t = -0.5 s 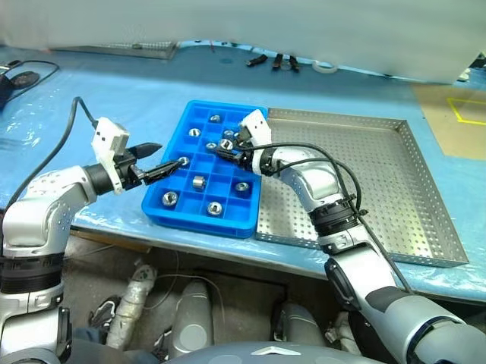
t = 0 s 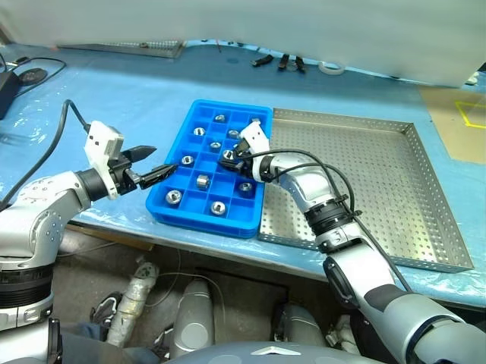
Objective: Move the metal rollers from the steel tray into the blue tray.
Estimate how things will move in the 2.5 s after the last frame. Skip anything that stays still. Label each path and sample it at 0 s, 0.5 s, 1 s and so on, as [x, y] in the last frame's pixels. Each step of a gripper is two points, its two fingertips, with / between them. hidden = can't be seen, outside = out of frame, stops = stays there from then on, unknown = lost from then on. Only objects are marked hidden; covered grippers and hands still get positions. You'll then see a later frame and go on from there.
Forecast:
metal roller: [229, 155] [224, 168] [213, 168] [202, 169] stops
left gripper: [156, 149]/[178, 165] [165, 143]/[185, 160] [198, 124]/[216, 142] [228, 124]/[245, 142] [229, 123]/[247, 142] [224, 120]/[244, 138]
right gripper: [218, 162]/[234, 151] [218, 162]/[235, 146] [271, 135]/[293, 127] [316, 148]/[342, 144] [305, 156]/[331, 151] [304, 153]/[330, 148]

